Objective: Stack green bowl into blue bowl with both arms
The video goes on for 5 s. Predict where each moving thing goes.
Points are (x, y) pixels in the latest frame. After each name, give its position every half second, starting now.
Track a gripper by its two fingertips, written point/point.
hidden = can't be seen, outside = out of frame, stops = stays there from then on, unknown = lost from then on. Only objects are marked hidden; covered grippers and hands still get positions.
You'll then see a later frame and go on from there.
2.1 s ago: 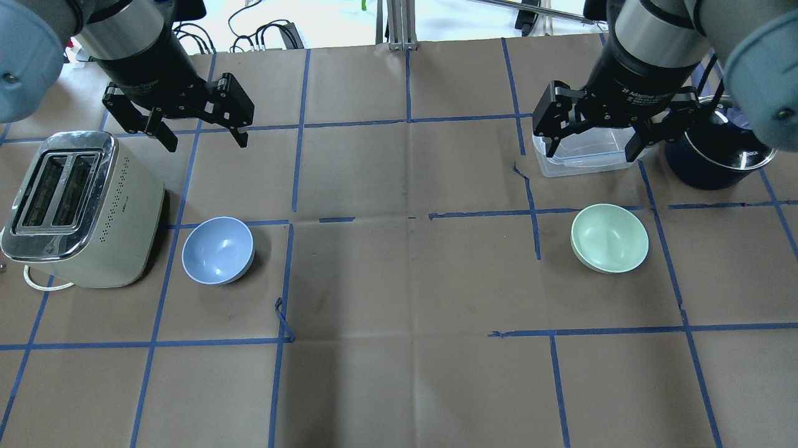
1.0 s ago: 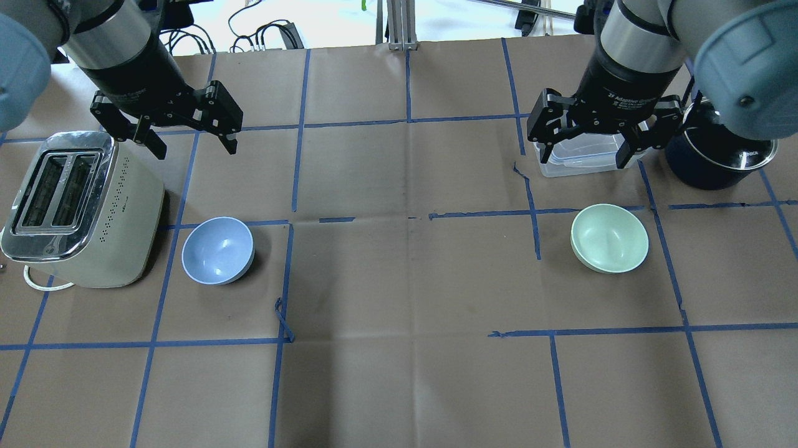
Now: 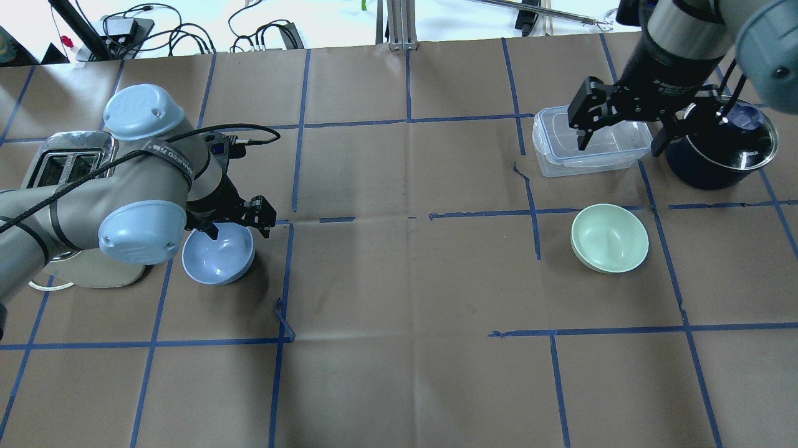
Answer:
blue bowl: (218, 250) (220, 249) (223, 247) (240, 237) (303, 205) (358, 191) (391, 197) (400, 199) stops
green bowl: (610, 238) (610, 238) (610, 238) (610, 238) (610, 238) (609, 237) (608, 236) (623, 183) (601, 152) (533, 151) (455, 158)
robot's left gripper: (217, 234)/(264, 232) (232, 247)/(272, 245) (253, 253)/(260, 253) (268, 238)/(271, 237) (350, 198)/(352, 198) (416, 200)/(418, 200) (422, 205)/(434, 208) (372, 178)/(416, 187) (260, 163)/(319, 172) (209, 163)/(272, 169) (204, 165)/(268, 167)
robot's right gripper: (584, 146)/(651, 151) (675, 148)/(741, 151) (656, 183)/(715, 187) (637, 210)/(689, 212) (620, 236)/(669, 239) (625, 240)/(655, 242) (642, 232)/(645, 232) (662, 185)/(664, 185) (647, 153)/(650, 153) (558, 154)/(561, 154) (460, 161)/(462, 162)

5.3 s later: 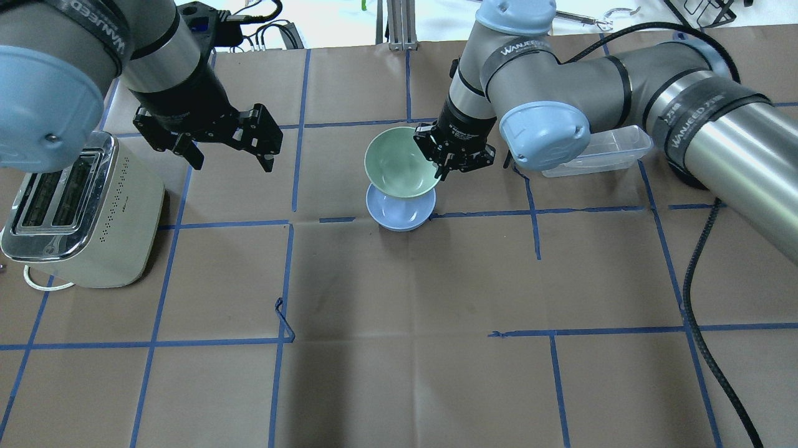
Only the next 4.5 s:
green bowl: (403, 162) (402, 174) (400, 182) (400, 191) stops
robot's right gripper: (440, 174)/(442, 175) (437, 190)/(439, 191) (434, 192)/(436, 192) (426, 185)/(445, 192) (427, 151)/(475, 168) (499, 158)/(559, 168) (543, 172)/(613, 177) (547, 169)/(618, 171) stops

